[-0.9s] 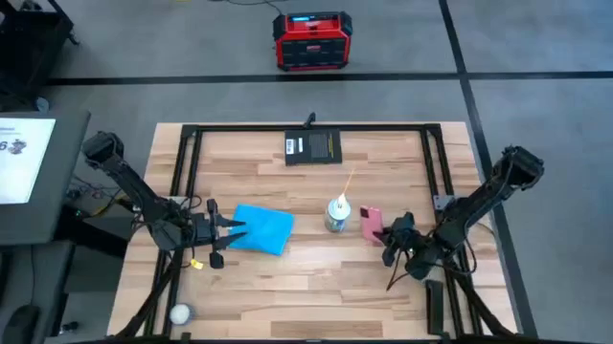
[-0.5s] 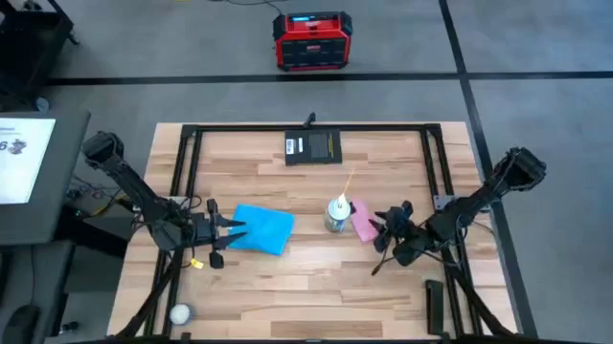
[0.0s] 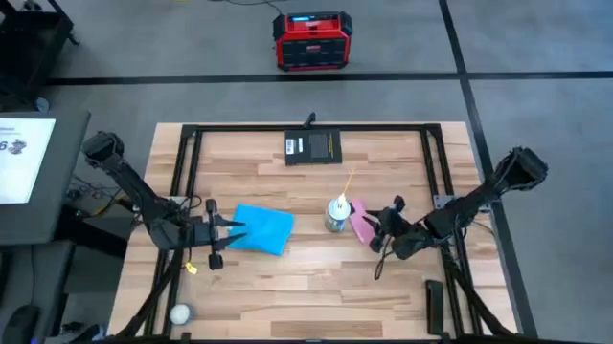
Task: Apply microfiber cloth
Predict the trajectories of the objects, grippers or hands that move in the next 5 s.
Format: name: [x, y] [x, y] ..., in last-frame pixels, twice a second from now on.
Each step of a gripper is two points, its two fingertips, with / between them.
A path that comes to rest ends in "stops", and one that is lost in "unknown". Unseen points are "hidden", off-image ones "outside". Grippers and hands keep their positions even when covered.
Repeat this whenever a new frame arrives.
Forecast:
left gripper: [246, 224]/[247, 233] [239, 228]/[238, 231] [244, 215]/[244, 218] [253, 209]/[252, 211] [245, 209]/[244, 211] [241, 215]/[240, 217] [245, 218]/[244, 220] stops
right gripper: [366, 210]/[362, 216] [352, 226]/[352, 228] [346, 204]/[346, 206] [342, 194]/[343, 196] [358, 198]/[358, 200] [372, 202]/[372, 204] [375, 202]/[375, 204] [376, 199]/[376, 202] [382, 197]/[382, 199] [383, 194]/[383, 196] [383, 192]/[383, 194]

